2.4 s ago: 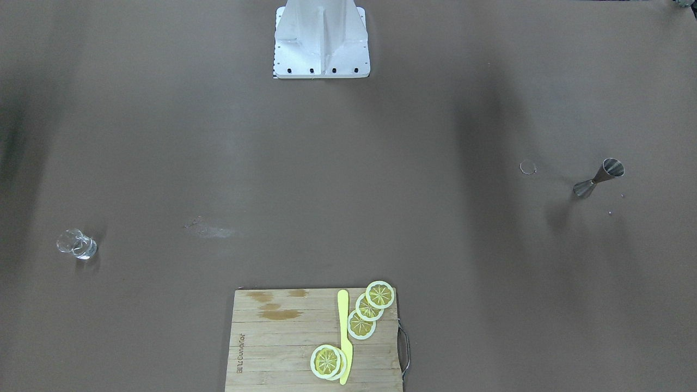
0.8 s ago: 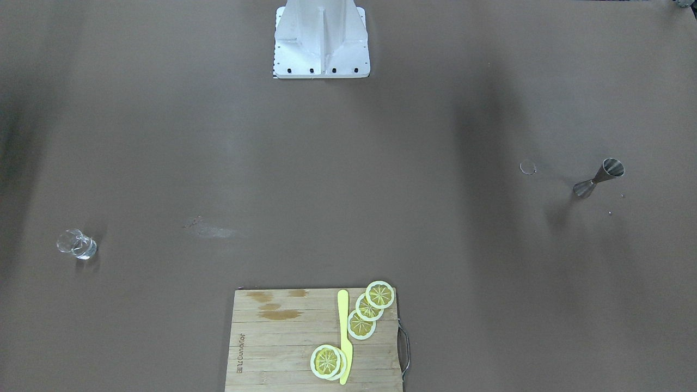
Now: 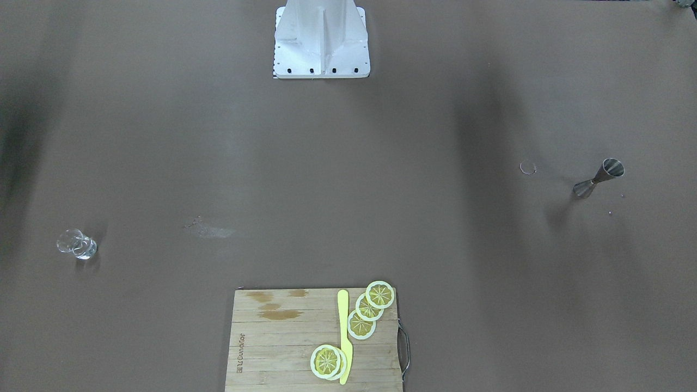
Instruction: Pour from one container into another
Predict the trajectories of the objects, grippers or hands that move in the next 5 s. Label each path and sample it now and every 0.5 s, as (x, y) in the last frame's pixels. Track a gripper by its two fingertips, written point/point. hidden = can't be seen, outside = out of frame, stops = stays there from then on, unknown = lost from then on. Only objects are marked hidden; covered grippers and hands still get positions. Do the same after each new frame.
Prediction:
robot's left gripper: outside outside outside outside outside outside outside/(681, 132) outside/(666, 134) (689, 134)/(649, 141) (670, 137)/(631, 145) (650, 136)/(613, 147)
robot's right gripper: outside outside (14, 224)/outside (38, 211)/outside (60, 215)/(23, 250) (68, 222)/(33, 256) (70, 224)/(34, 259) (74, 228)/(37, 263) (71, 229)/(32, 264) (85, 230)/(48, 264) (97, 227)/(63, 259)

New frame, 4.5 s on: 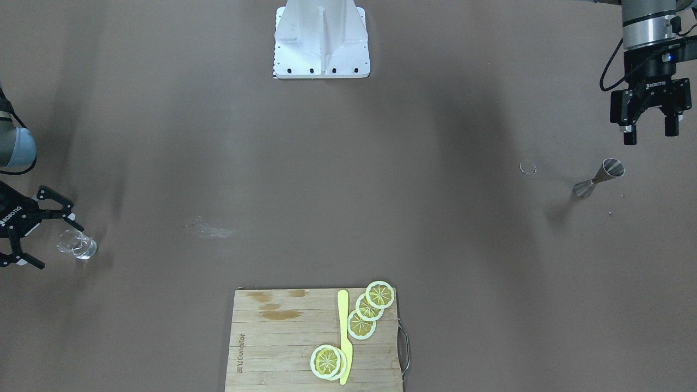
small clear glass cup: (77, 244) (77, 244) (77, 244) (77, 244) (77, 244) (77, 244) (77, 244) (79, 243) (81, 242) (83, 242) (98, 250)
robot's left gripper: (672, 136)/(633, 145) (651, 136)/(614, 147) (640, 137)/(605, 149) (630, 148)/(597, 160) (632, 155)/(600, 167) (631, 156)/(599, 169) (633, 158)/(601, 170) (632, 162)/(599, 172) (619, 167)/(586, 177) stops
robot's right gripper: (83, 230)/(46, 264) (97, 227)/(63, 259) (93, 226)/(59, 258) (92, 227)/(57, 259) (92, 227)/(58, 259) (94, 227)/(59, 258) (96, 227)/(62, 258) (102, 230)/(71, 258) (100, 237)/(81, 255) (101, 238)/(82, 255) (117, 247)/(98, 265)

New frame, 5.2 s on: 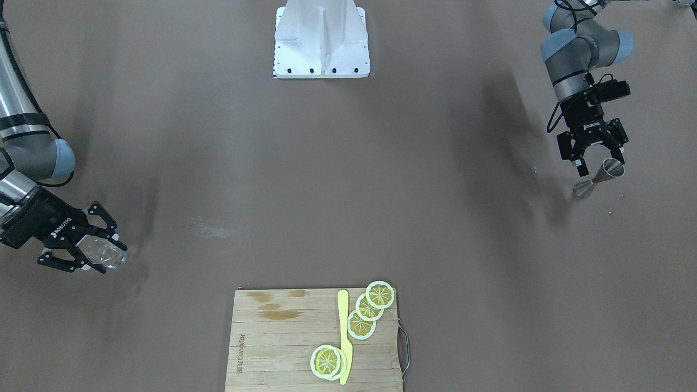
small clear glass cup: (103, 253) (123, 254) (143, 256) (161, 255) (168, 247) (176, 239) (183, 231) (187, 222) (191, 214) (196, 206) (202, 199)
robot's left gripper: (620, 166)/(586, 176) (619, 170)/(587, 179) (616, 171)/(584, 180) (613, 175)/(583, 182) (609, 179)/(591, 184) (608, 180)/(590, 184) (609, 180)/(591, 184) (607, 181)/(592, 185) (602, 182)/(594, 184) stops
robot's right gripper: (126, 250)/(108, 269) (159, 259)/(140, 280) (172, 264)/(153, 286) (187, 250)/(168, 273) (199, 236)/(182, 258) (208, 228)/(193, 251) (204, 226)/(187, 250) (207, 211)/(193, 235) (217, 199)/(205, 222) (217, 201)/(204, 224) (225, 198)/(210, 220)

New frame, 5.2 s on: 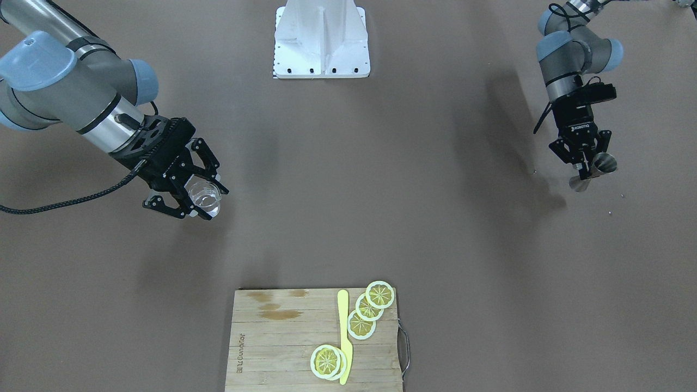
small clear glass cup: (204, 197) (209, 193) (215, 188) (210, 186) (202, 184) (196, 172) (206, 169) (213, 167) (212, 168) (214, 170) (216, 171)
steel double-cone jigger: (594, 172) (571, 174) (549, 176) (508, 198) (460, 226) (408, 243) (356, 233) (322, 221) (305, 215) (286, 212) (266, 211)
robot's left gripper: (595, 177)/(587, 179) (578, 169)/(568, 171) (553, 182)/(542, 183) (520, 206)/(508, 207) (472, 236)/(460, 237) (422, 254)/(410, 255) (370, 244)/(360, 244) (333, 229)/(324, 229) (316, 226)/(307, 226) (300, 220)/(292, 220) (272, 220)/(264, 220)
robot's right gripper: (226, 195)/(212, 217) (234, 190)/(220, 212) (237, 185)/(224, 207) (234, 180)/(221, 202) (225, 181)/(210, 204) (217, 170)/(203, 192) (226, 166)/(212, 189) (236, 165)/(221, 189) (234, 166)/(218, 191) (232, 171)/(215, 195) (240, 171)/(223, 196)

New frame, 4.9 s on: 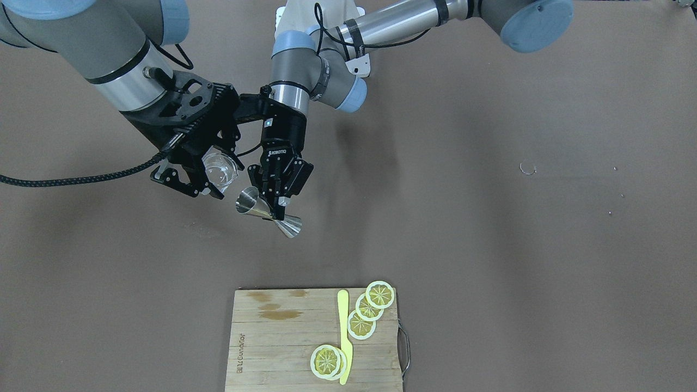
small clear glass cup: (219, 172) (207, 169) (196, 167) (203, 172) (210, 178) (216, 181) (220, 181) (224, 181) (227, 181) stops
robot's right gripper: (240, 171)/(223, 196) (229, 171)/(211, 196) (218, 167)/(199, 192) (224, 175)/(205, 199) (231, 181)/(212, 205) (232, 180)/(212, 204) (235, 179)/(215, 203) stops

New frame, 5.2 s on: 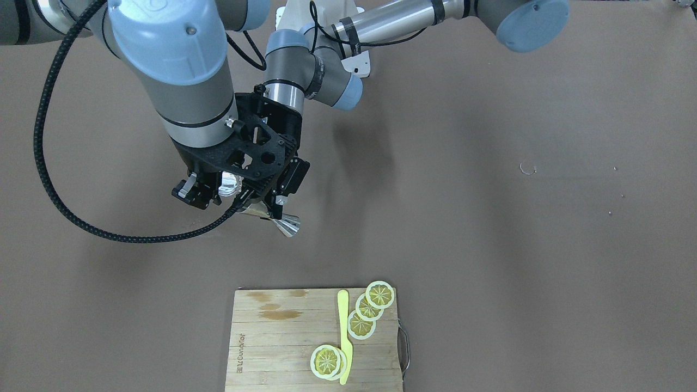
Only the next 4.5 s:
small clear glass cup: (231, 182) (233, 186) (236, 190) (235, 189) (230, 185) (226, 180) (190, 185) (155, 191) (119, 200) (97, 229)
steel double-cone jigger: (264, 211) (264, 211) (264, 211) (265, 211) (265, 211) (266, 211) (285, 212) (306, 214) (329, 217) (380, 215)
robot's left gripper: (276, 220)/(268, 220) (276, 220)/(268, 220) (276, 220)/(269, 220) (276, 220)/(269, 220) (277, 220)/(269, 220) (277, 220)/(269, 220) (284, 219)/(276, 220) (304, 220)/(296, 220) (340, 226)/(330, 227) (391, 228)/(380, 228)
robot's right gripper: (237, 175)/(219, 199) (239, 178)/(220, 202) (239, 180)/(220, 204) (238, 181)/(220, 205) (239, 177)/(221, 202) (234, 173)/(216, 199) (214, 167)/(196, 192) (179, 179)/(157, 202) (148, 200)/(123, 221) (125, 230)/(99, 249)

